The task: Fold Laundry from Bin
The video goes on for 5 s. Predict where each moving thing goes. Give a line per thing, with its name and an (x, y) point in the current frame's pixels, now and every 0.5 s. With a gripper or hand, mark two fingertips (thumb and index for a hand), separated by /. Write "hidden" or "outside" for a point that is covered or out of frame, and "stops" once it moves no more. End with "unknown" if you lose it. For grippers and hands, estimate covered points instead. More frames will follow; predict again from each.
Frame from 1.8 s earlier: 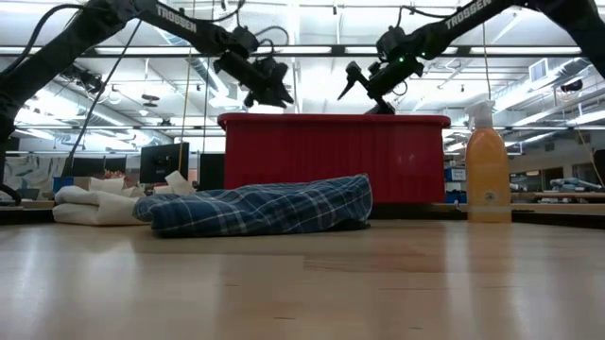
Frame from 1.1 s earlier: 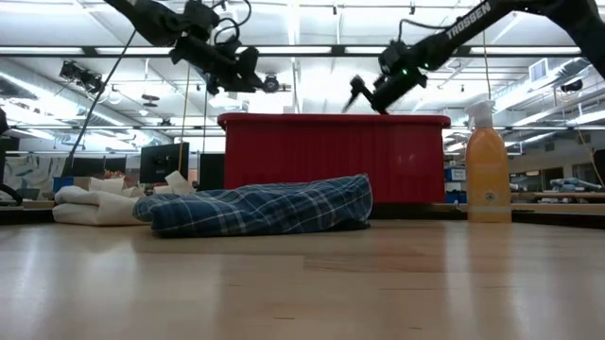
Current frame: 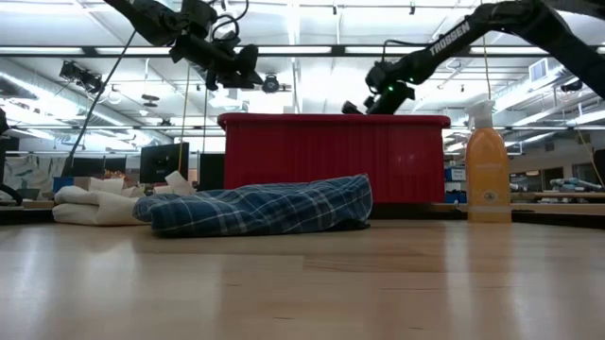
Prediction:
robot's left gripper: (255, 87)/(263, 83) (256, 89)/(264, 86) (257, 89)/(265, 86) (258, 88)/(266, 85) (260, 87)/(268, 83) (278, 104)/(287, 97) (301, 123)/(310, 117) (309, 128)/(316, 124) (308, 132)/(323, 124) stops
robot's right gripper: (342, 137)/(363, 153) (351, 159)/(373, 174) (327, 134)/(341, 157) (314, 115)/(323, 141) (309, 121)/(321, 146) (305, 111)/(315, 137) (304, 108)/(313, 134) (306, 102)/(313, 129) (309, 103)/(316, 130) (309, 92)/(312, 121) (311, 83)/(310, 113)

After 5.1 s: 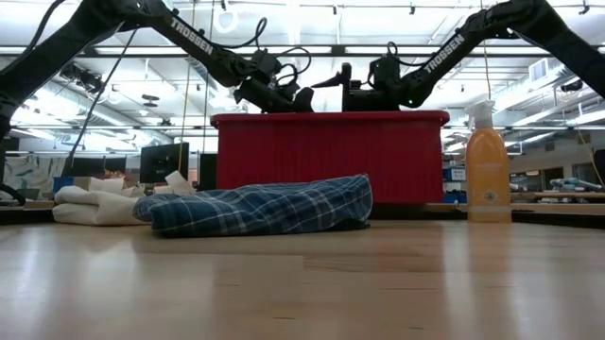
robot's left gripper: (309, 136)/(323, 127) (311, 135)/(318, 131) (300, 116)/(305, 111) (303, 113)/(309, 108) (303, 114)/(309, 109) (297, 108)/(303, 102) (294, 115)/(300, 110) (294, 114)/(300, 109) (290, 118)/(296, 113) stops
robot's right gripper: (311, 83)/(310, 113) (325, 87)/(325, 115) (341, 36)/(340, 65) (339, 48)/(354, 69) (332, 38)/(351, 52) (323, 78)/(345, 87) (353, 79)/(370, 87) (316, 98)/(331, 105) (320, 111)/(335, 118) (329, 123)/(347, 132) (347, 144)/(370, 158)

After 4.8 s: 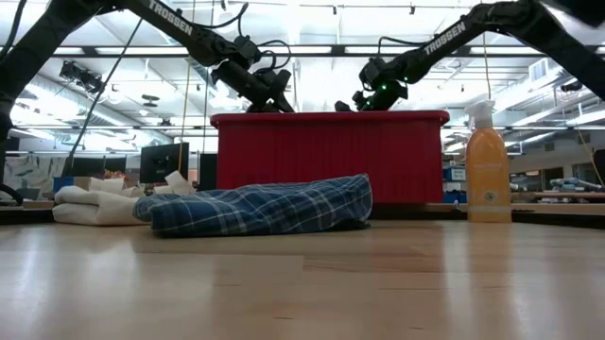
hand on the left: outside outside outside outside outside outside outside outside outside (158, 19)/(196, 66) (140, 4)/(215, 44)
hand on the right: outside outside outside outside outside (471, 21)/(495, 49) (433, 8)/(449, 34) (413, 3)/(431, 24) (408, 2)/(424, 20) (412, 2)/(428, 16) (425, 0)/(444, 6)
robot's left gripper: (290, 120)/(296, 115) (290, 120)/(296, 115) (289, 122)/(295, 117) (288, 123)/(294, 118) (289, 121)/(295, 117) (289, 123)/(294, 118) (294, 134)/(304, 128) (290, 140)/(304, 130) (295, 148)/(309, 137) (302, 161)/(317, 150) (307, 157)/(308, 156)
robot's right gripper: (336, 136)/(357, 147) (345, 159)/(368, 176) (326, 148)/(347, 169) (343, 142)/(367, 160) (331, 162)/(353, 184) (313, 121)/(321, 148) (305, 117)/(312, 145) (304, 108)/(309, 136) (302, 108)/(308, 136) (299, 110)/(305, 139) (305, 112)/(310, 140)

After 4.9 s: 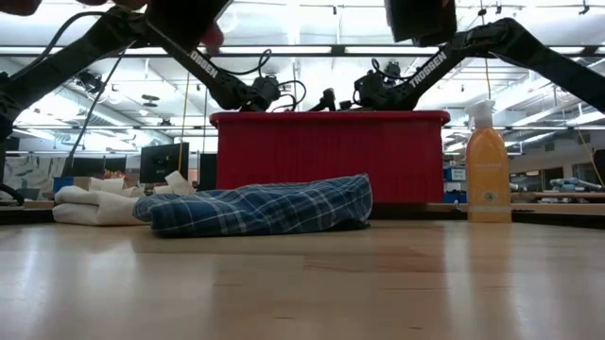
blue plaid cloth: (259, 208) (259, 208) (259, 208) (259, 208) (259, 208) (259, 208) (259, 208) (260, 208) (261, 209) (269, 209) (277, 209)
dark grey garment: hidden hidden (302, 112) (287, 77) (268, 63) (246, 73) (226, 108) (221, 122) (220, 130) (233, 131) (240, 130)
robot's left gripper: (308, 157)/(310, 155) (299, 138)/(300, 137) (304, 75)/(304, 74) (295, 31)/(295, 30) (255, 21)/(256, 19) (248, 14)/(248, 12) (230, 63)/(231, 63) (219, 84)/(219, 84) (228, 97)/(226, 97) (248, 97)/(248, 97) (257, 96)/(257, 95)
robot's right gripper: (302, 112)/(308, 140) (322, 101)/(332, 127) (345, 54)/(354, 82) (361, 35)/(374, 64) (377, 20)/(393, 50) outside/(382, 36) outside/(423, 15) outside/(419, 30) outside/(397, 30) (391, 0)/(420, 64) (333, 125)/(358, 156)

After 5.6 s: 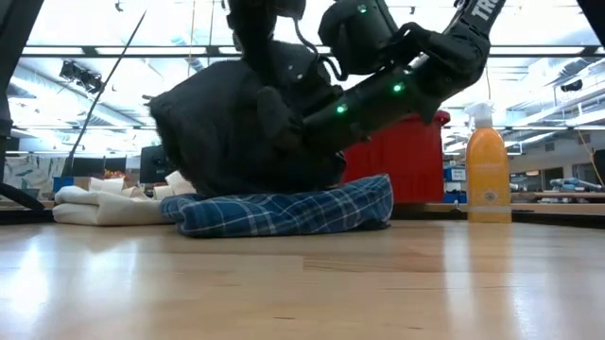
blue plaid cloth: (285, 209) (295, 208) (305, 208) (307, 208) (307, 208) (307, 208) (311, 208) (315, 208) stops
dark grey garment: (249, 127) (256, 118) (264, 109) (269, 117) (263, 102) (265, 95) (273, 104) (281, 117) (273, 126) (266, 128) (264, 129)
robot's left gripper: (266, 80)/(266, 78) (291, 42)/(292, 40) (294, 44)/(295, 42) (295, 53)/(296, 50) (309, 43)/(310, 39) (316, 45)/(317, 42) (320, 67)/(322, 64) (319, 75)/(320, 72) (304, 86)/(311, 70) (297, 78)/(302, 56) (280, 23)/outside
robot's right gripper: (236, 162)/(267, 174) (217, 117)/(247, 139) (215, 124)/(243, 146) (248, 166)/(278, 175) (212, 110)/(239, 134) (205, 93)/(229, 127) (220, 134)/(250, 160) (227, 142)/(256, 164) (235, 161)/(262, 184) (241, 169)/(267, 192) (243, 171)/(269, 194)

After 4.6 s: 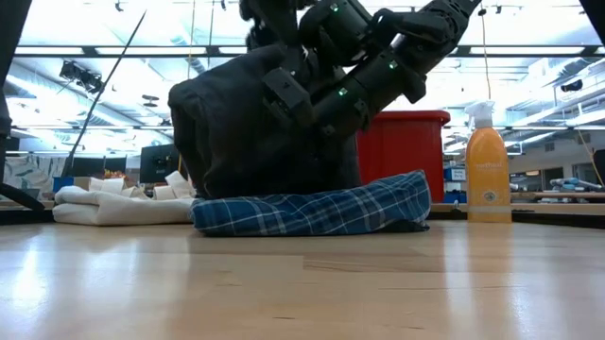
robot's left gripper: (291, 66)/(294, 43) (269, 16)/outside (208, 83)/(209, 59) (128, 102)/(125, 68) (150, 171)/(147, 158) (191, 191)/(197, 187) (215, 198)/(221, 199) (230, 202)/(231, 202) (235, 174)/(235, 174) (224, 170)/(224, 170) (210, 180)/(210, 180)
robot's right gripper: (242, 170)/(268, 192) (243, 172)/(270, 195) (245, 161)/(271, 186) (244, 155)/(268, 184) (240, 141)/(262, 180) (237, 135)/(259, 176) (236, 131)/(258, 174) (234, 125)/(255, 170) (238, 111)/(256, 158) (263, 117)/(283, 165) (267, 121)/(290, 169)

